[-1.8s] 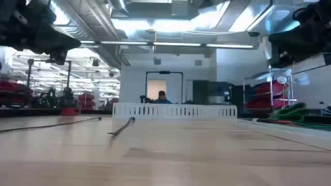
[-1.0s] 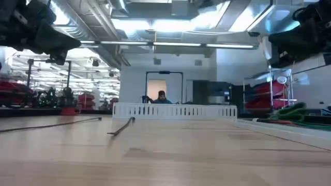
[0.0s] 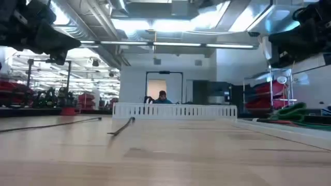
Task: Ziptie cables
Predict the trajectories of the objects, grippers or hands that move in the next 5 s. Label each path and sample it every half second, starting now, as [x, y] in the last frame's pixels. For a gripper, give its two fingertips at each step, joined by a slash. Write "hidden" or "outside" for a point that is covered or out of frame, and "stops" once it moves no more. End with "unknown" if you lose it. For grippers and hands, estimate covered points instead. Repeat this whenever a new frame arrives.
black zip tie: [123, 128] [123, 128] [123, 128] [123, 128] [123, 128] [123, 128] [123, 128] [123, 128] [125, 117] [131, 90] [137, 64]
left gripper: [81, 44]/[81, 42] [81, 44]/[81, 42] [81, 44]/[81, 42] [81, 44]/[81, 42] [95, 34]/[95, 32] [109, 23]/[109, 21] [129, 42]/[133, 38] [130, 83]/[139, 80] [135, 96]/[144, 95] [150, 66]/[156, 65] [165, 36]/[168, 34]
right gripper: [268, 39]/[268, 37] [268, 39]/[268, 37] [268, 39]/[268, 37] [268, 39]/[268, 37] [265, 33]/[265, 30] [261, 26]/[261, 24] [260, 33]/[260, 28] [258, 42]/[260, 32] [257, 47]/[258, 36] [255, 39]/[257, 28] [253, 31]/[255, 20]

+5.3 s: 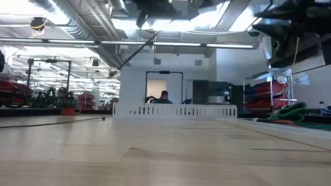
black zip tie: [141, 48] [165, 32] [165, 30] [163, 30] [161, 29] [160, 31] [163, 34] [164, 28] hidden hidden hidden
right gripper: [252, 26]/[254, 15] [217, 14]/[221, 0] [190, 36]/[189, 19] [173, 42]/[172, 22] [163, 44]/[162, 25] [164, 44]/[163, 25] [159, 39]/[157, 21] [157, 34]/[156, 29] [161, 20]/[161, 17] [167, 3]/[168, 1] outside

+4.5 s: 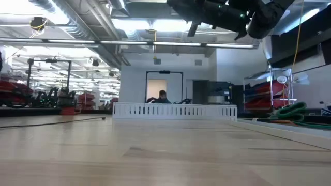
right gripper: [167, 3]/[168, 1] outside outside outside outside outside outside outside outside outside [160, 1]/[160, 0]

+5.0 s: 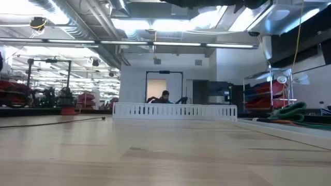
black zip tie: hidden hidden hidden [159, 1] [155, 2] [153, 6] [152, 9] [152, 6] [149, 4] [146, 2] [147, 2]
right gripper: [160, 1]/[160, 0] outside outside outside outside outside outside outside outside [265, 113]/[258, 107] [263, 119]/[259, 116]

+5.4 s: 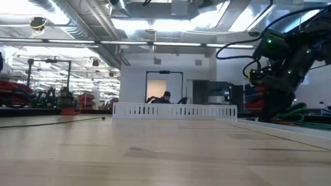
black zip tie: [147, 2] hidden hidden hidden hidden hidden hidden hidden [179, 6] [180, 15] [181, 24]
multicolored cable bundle: [295, 123] [277, 91] [240, 86] [240, 86] [241, 86] [241, 85] [232, 87] [227, 89] [230, 86] stops
right gripper: [262, 122]/[260, 120] [224, 44]/[222, 42] outside outside outside outside outside outside outside outside outside

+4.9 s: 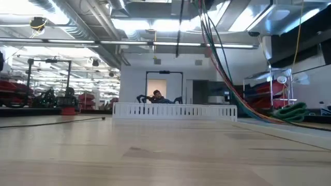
black zip tie: [180, 23] [185, 25] [185, 47] [185, 70] [186, 92] [157, 110] [161, 112] [161, 112] [161, 112] [159, 112] [168, 89]
multicolored cable bundle: [231, 85] [230, 85] [221, 86] [213, 88] [201, 93] [209, 121] [208, 122] [208, 122] [208, 122] [208, 122] [207, 112]
left gripper: outside outside outside outside outside [148, 27]/[152, 18] [162, 54]/[169, 42] [167, 95]/[174, 87] [163, 118]/[170, 111] [171, 120]/[176, 114] [178, 91]/[181, 87]
right gripper: outside outside outside outside [190, 15]/[190, 4] [207, 60]/[206, 49] [208, 65]/[206, 55] [226, 85]/[224, 76] [225, 88]/[223, 80] [224, 87]/[222, 80] [213, 79]/[210, 70]

